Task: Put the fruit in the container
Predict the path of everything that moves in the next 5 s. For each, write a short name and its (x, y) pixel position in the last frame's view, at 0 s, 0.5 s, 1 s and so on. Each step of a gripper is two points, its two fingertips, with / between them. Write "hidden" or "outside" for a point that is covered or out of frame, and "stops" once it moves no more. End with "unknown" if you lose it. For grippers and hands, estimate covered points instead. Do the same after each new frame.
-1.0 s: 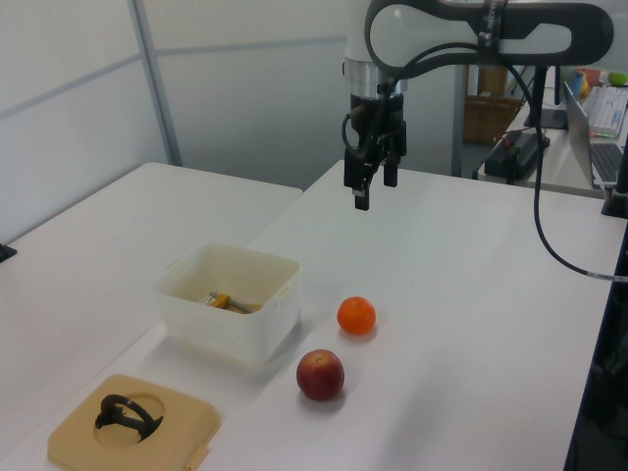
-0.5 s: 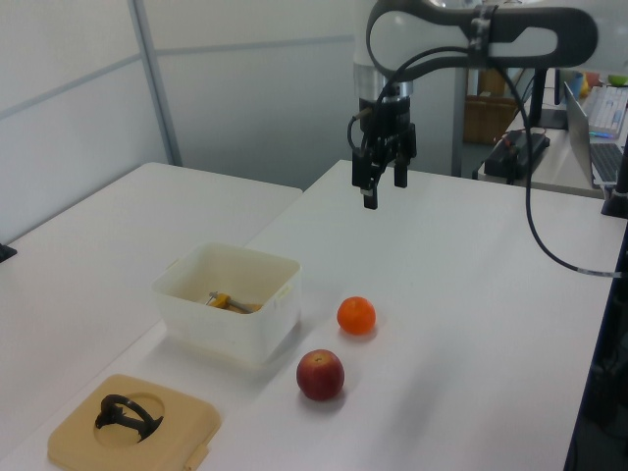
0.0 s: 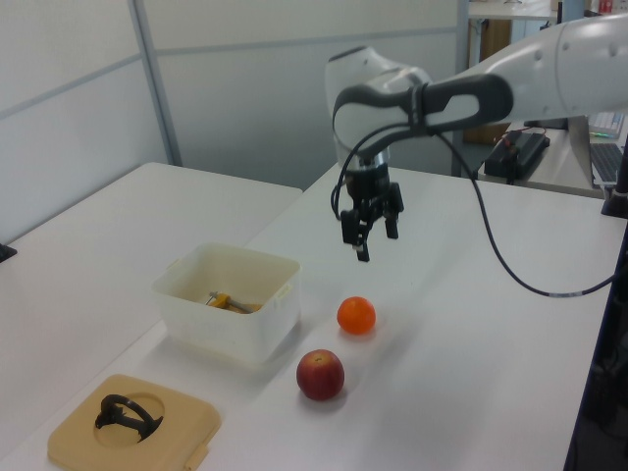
orange: (356, 316) (356, 316) (357, 316) (353, 300) (318, 240) (248, 214) (257, 297) stops
red apple: (320, 375) (320, 375) (320, 375) (320, 375) (320, 375) (320, 375) (320, 375) (320, 375) (320, 375) (320, 373) (295, 287)
gripper: (392, 240)/(365, 261) (380, 273)/(353, 298) (365, 303)/(338, 331) (367, 298)/(346, 322) (333, 222)/(308, 243) (259, 204)/(232, 222) (286, 226)/(256, 251) (324, 304)/(312, 340) (330, 348)/(322, 387) (330, 358)/(324, 393) (309, 276)/(297, 308)

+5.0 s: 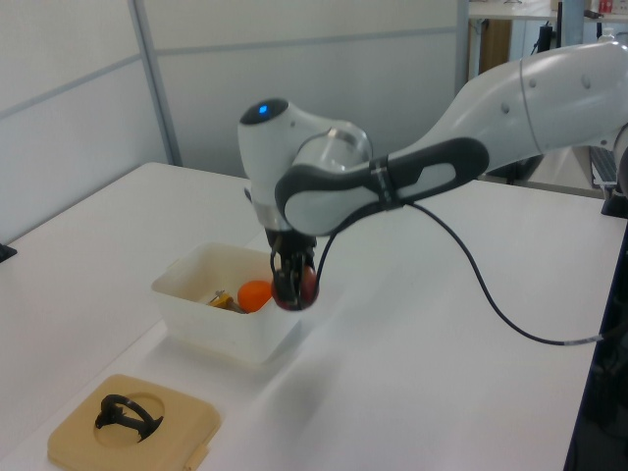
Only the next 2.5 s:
red apple: (295, 287) (261, 263) (256, 313) (245, 326) stops
gripper: (309, 276)/(297, 308) (269, 246)/(246, 273) (267, 238)/(235, 263) (334, 233)/(303, 263) (378, 199)/(346, 225) (381, 201)/(352, 227)

